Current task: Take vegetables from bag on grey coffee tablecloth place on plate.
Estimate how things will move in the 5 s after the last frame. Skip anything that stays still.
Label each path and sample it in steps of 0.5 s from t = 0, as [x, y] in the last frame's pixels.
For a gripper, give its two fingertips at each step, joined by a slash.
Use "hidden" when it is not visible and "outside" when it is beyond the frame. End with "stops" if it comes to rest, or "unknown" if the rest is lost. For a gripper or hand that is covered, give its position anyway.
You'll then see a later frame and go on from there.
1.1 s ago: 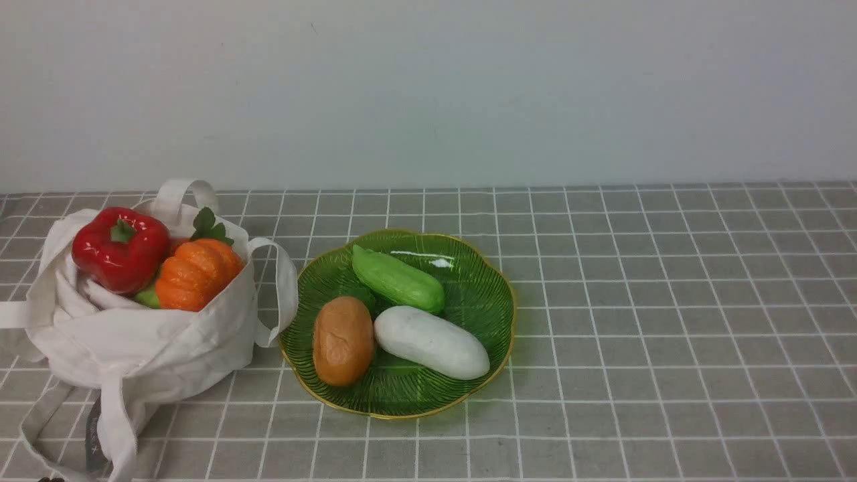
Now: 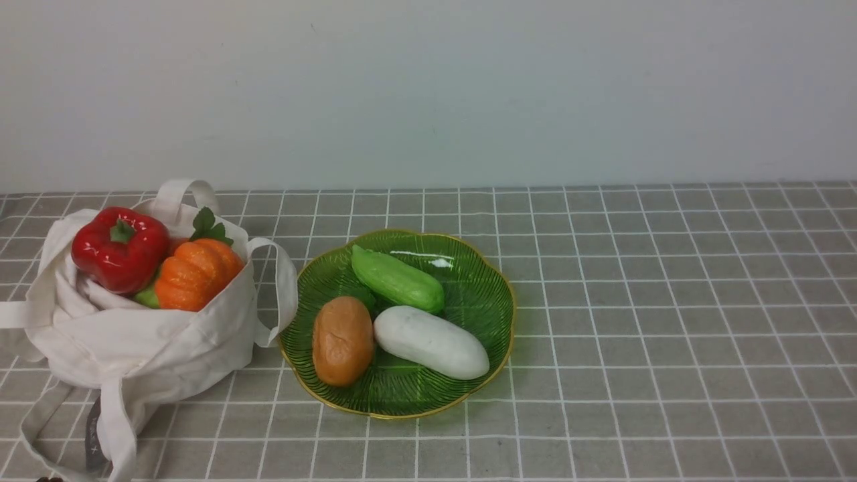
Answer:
small orange pumpkin: [198, 276] [198, 276] [198, 276] [198, 276] [198, 276] [198, 277] [200, 282] [198, 284] [194, 276] [240, 261] [386, 261]
robot's left gripper: outside [62, 458]/[62, 458] outside [93, 315]/[93, 315] [162, 270]/[172, 274] [168, 244]/[214, 264] [180, 255]/[225, 274] [190, 256]/[236, 272] [186, 260]/[227, 275] [169, 192]/[216, 205] [390, 214]/[429, 238]

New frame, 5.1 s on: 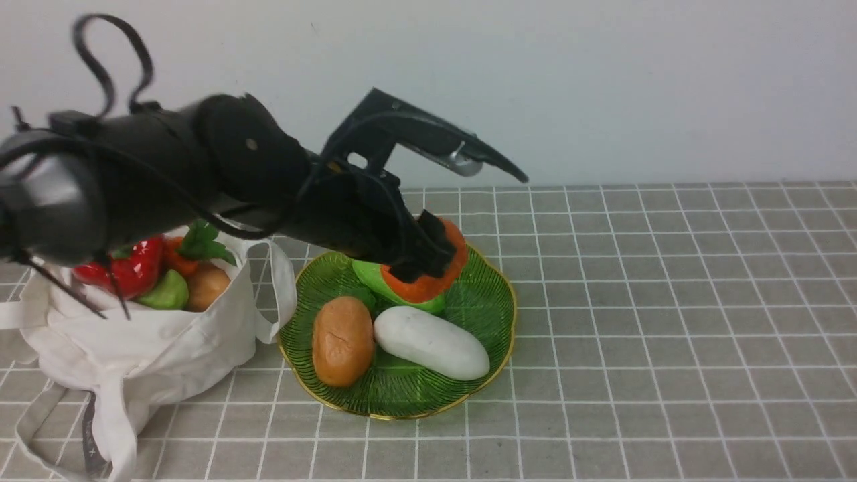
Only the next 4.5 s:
small orange pumpkin: [424, 261] [451, 277] [455, 281] [459, 285] stops
robot's left gripper: [409, 231]/[447, 254] [439, 256]/[478, 267] [433, 222]/[488, 240] [387, 83]/[387, 83] [164, 203]/[164, 203] [19, 264]/[19, 264] [10, 405]/[10, 405] outside stops

